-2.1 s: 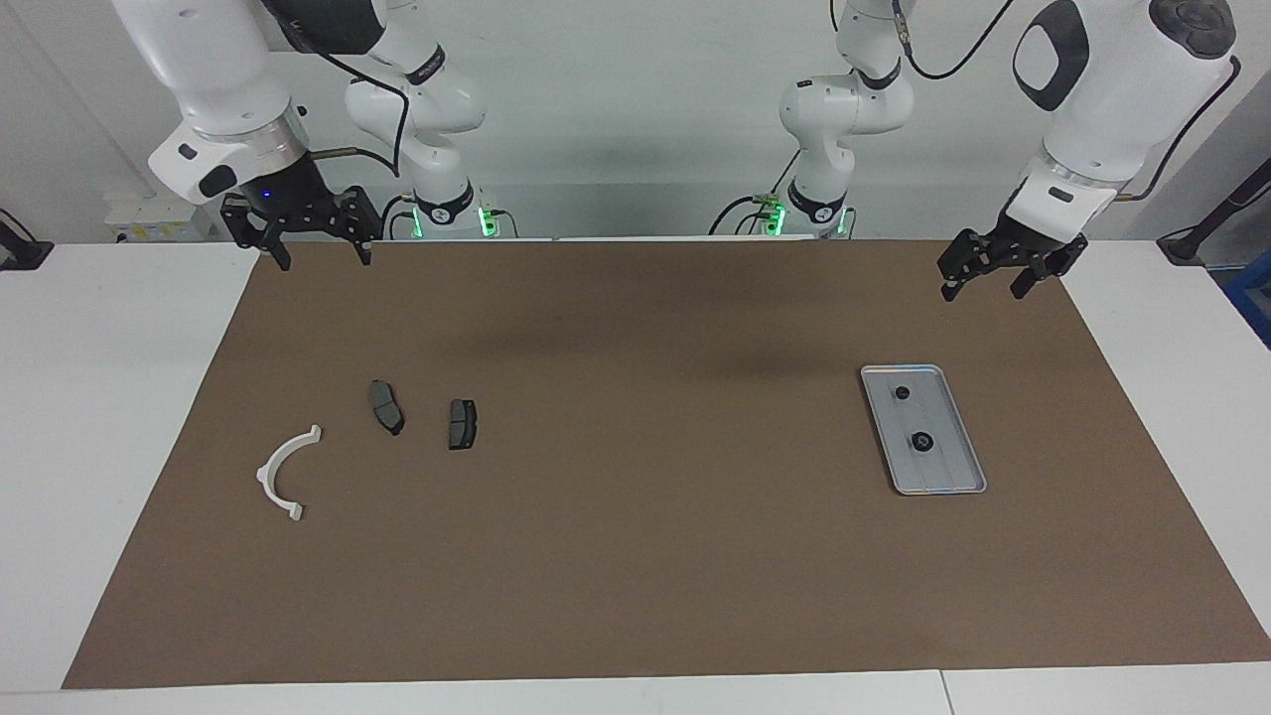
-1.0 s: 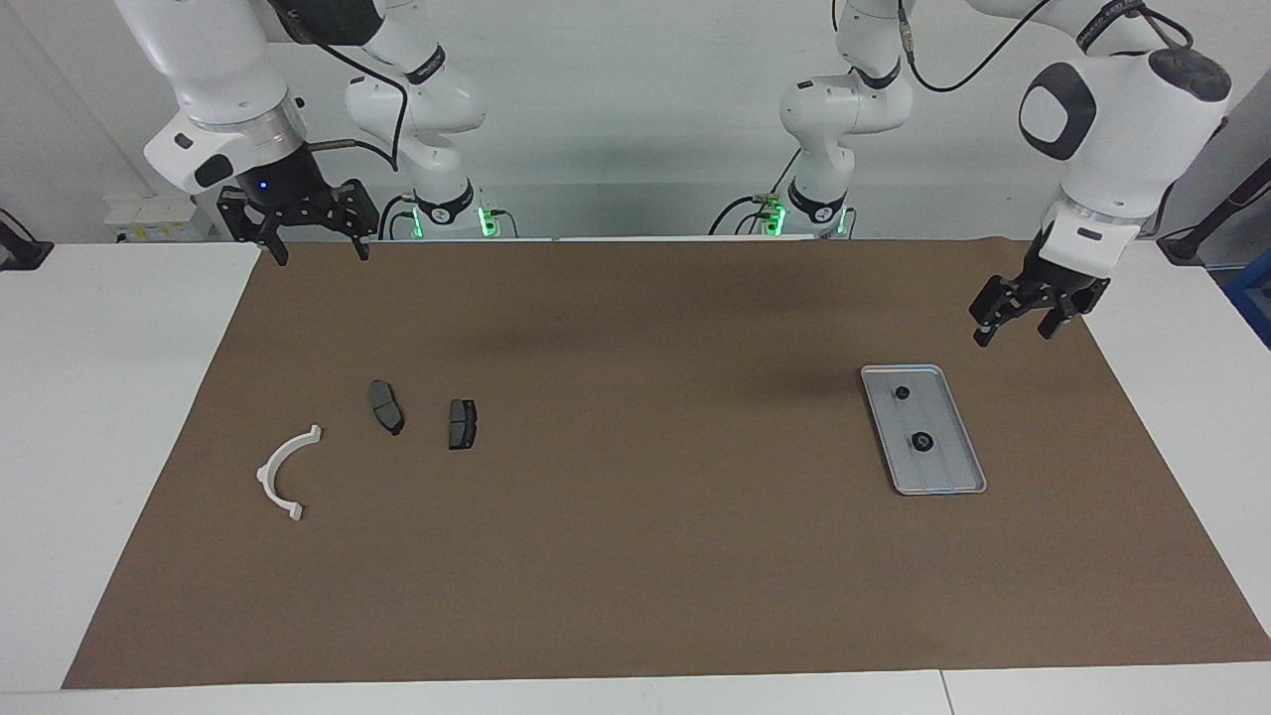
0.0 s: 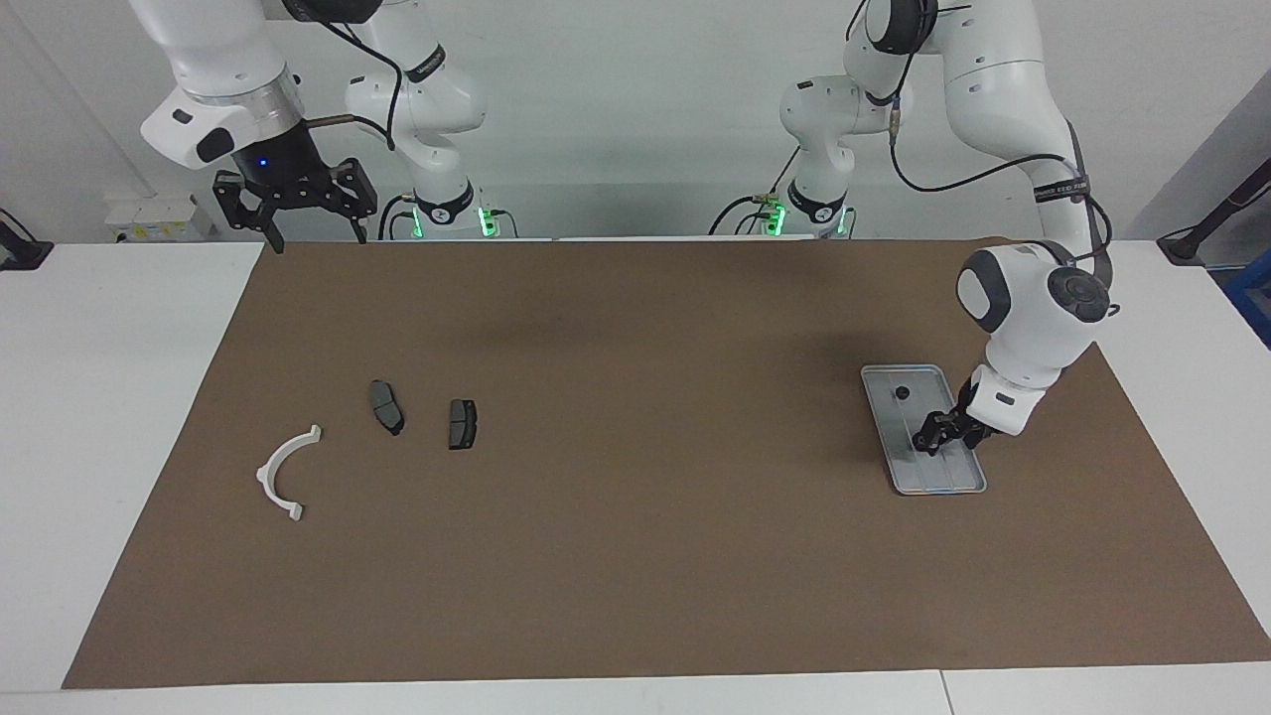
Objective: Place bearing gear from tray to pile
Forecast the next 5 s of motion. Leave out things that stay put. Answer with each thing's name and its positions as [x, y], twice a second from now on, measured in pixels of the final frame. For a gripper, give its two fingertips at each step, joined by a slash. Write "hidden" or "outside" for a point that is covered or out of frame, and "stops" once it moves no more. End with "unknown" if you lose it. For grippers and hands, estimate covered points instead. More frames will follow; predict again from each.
larger black bearing gear: [921, 441] [921, 441] [921, 441] [883, 439] [786, 433] [706, 429] stops
robot's left gripper: [935, 453]/[970, 446] [915, 447]/[950, 440] [914, 447]/[937, 443] [908, 445]/[925, 440] [776, 439]/[792, 430] [700, 437]/[716, 428] [697, 440]/[713, 431] [745, 428]/[792, 408] [844, 386]/[894, 377] [894, 397]/[937, 389] [890, 396]/[923, 390]
robot's right gripper: [282, 247]/[359, 239] [291, 245]/[366, 236] [301, 247]/[376, 237] [303, 247]/[377, 239] [366, 291]/[435, 284] [395, 338]/[459, 335] [407, 338]/[471, 334] [414, 338]/[478, 335] [508, 336]/[568, 338] [587, 366]/[643, 373] [638, 401]/[692, 414]

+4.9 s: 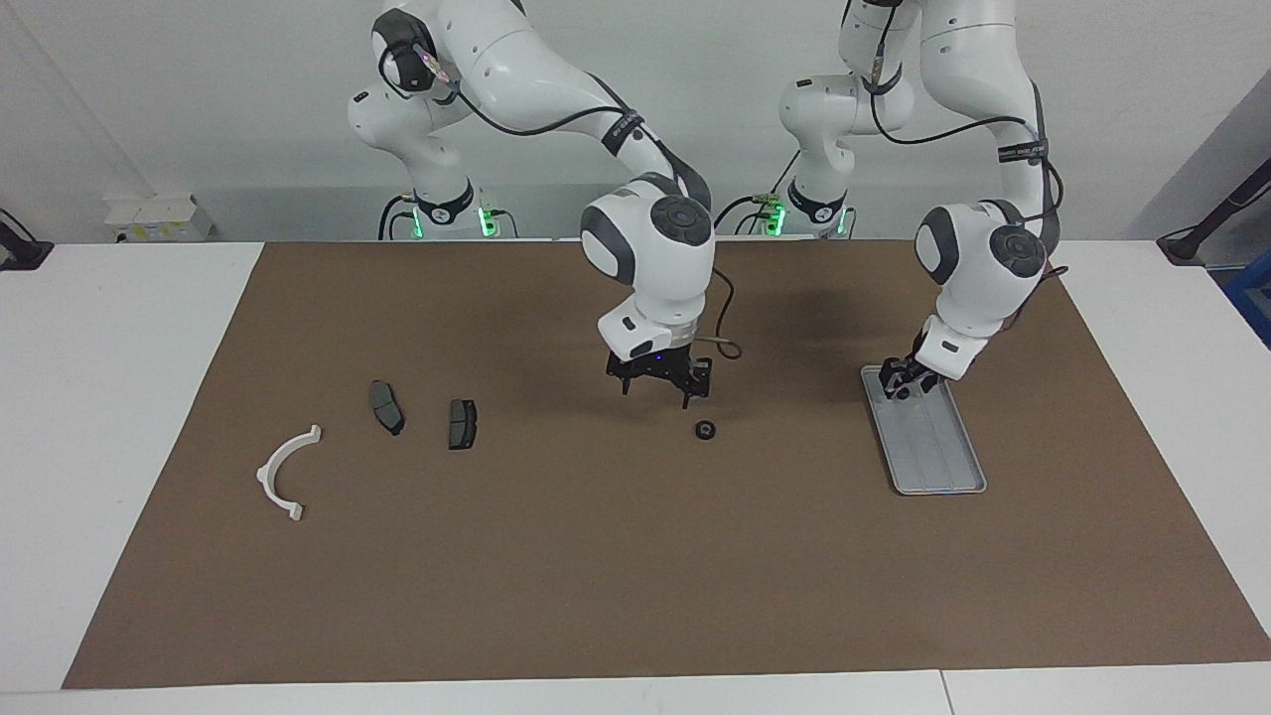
larger black bearing gear: [703, 429] [703, 429] [703, 429] [703, 429] [703, 429] [705, 429] [691, 427] [583, 406] [451, 417] [385, 478] [384, 515]
smaller black bearing gear: [902, 391] [902, 391] [902, 391] [902, 391] [902, 391] [905, 390] [913, 384] [877, 388] [776, 404] [697, 441] [700, 443]
robot's left gripper: [891, 397]/[925, 391] [888, 396]/[921, 390] [889, 397]/[918, 392] [889, 398]/[918, 392] [889, 398]/[918, 393] [897, 397]/[908, 395] [921, 385]/[934, 383] [922, 386]/[934, 383] [753, 409]/[765, 404] [697, 445]/[709, 439] [697, 448]/[709, 443]
robot's right gripper: [627, 392]/[682, 405] [659, 413]/[712, 427] [678, 417]/[729, 432] [681, 421]/[728, 435] [690, 427]/[733, 440] [691, 431]/[727, 442] [701, 434]/[720, 439] [617, 421]/[639, 425] [421, 422]/[448, 419] [377, 482]/[403, 478] [376, 520]/[399, 515]

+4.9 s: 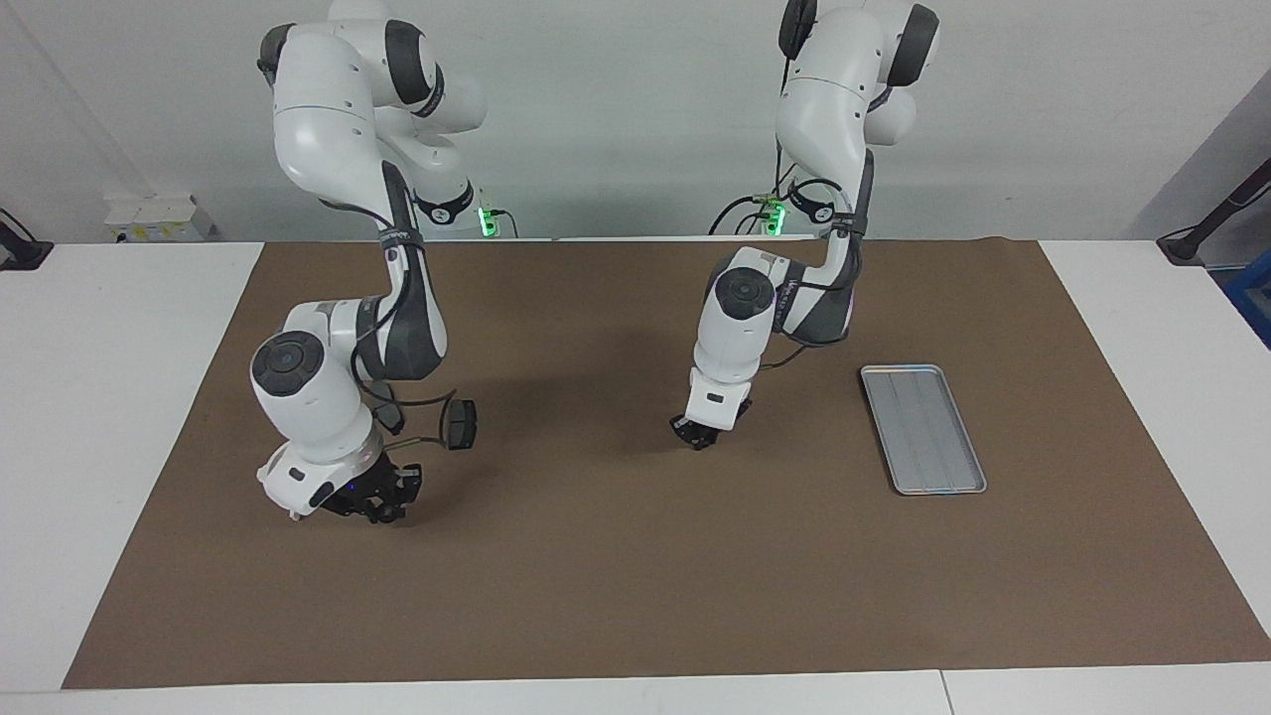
smaller black bearing gear: [699, 443] [703, 441] [703, 441] [703, 441] [703, 441] [703, 441] [703, 441] [703, 441] [703, 441] [696, 441] [647, 446]
robot's left gripper: [697, 448]/[709, 443] [701, 453]/[736, 435] [877, 374]/[925, 351] [936, 307]/[988, 290] [944, 306]/[999, 293] [940, 309]/[996, 297] [937, 309]/[993, 298] [934, 302]/[990, 290] [950, 271]/[1009, 259] stops
robot's right gripper: [376, 517]/[399, 513] [383, 526]/[406, 521] [384, 523]/[432, 513] [507, 443]/[567, 446] [635, 380]/[692, 388] [671, 405]/[724, 416] [674, 428]/[724, 442] [676, 435]/[719, 448] [688, 440]/[712, 448] [697, 443]/[710, 447] [629, 447]/[643, 450]

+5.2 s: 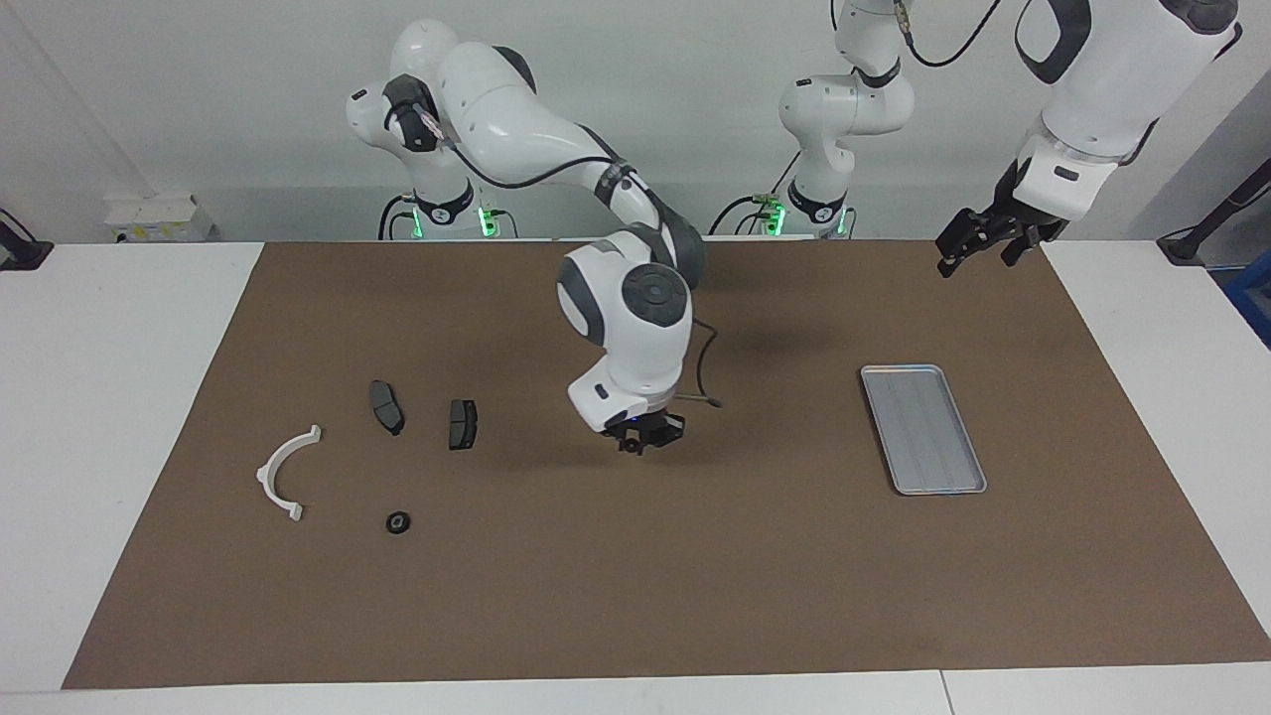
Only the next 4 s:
smaller black bearing gear: [632, 447] [501, 470] [456, 530] stops
robot's right gripper: [576, 450]/[592, 452] [449, 503]/[465, 502] [448, 534]/[463, 532] [442, 533]/[476, 529] [425, 530]/[487, 522] [387, 530]/[452, 525] [343, 458]/[414, 456] [288, 309]/[364, 307] [281, 235]/[357, 232]

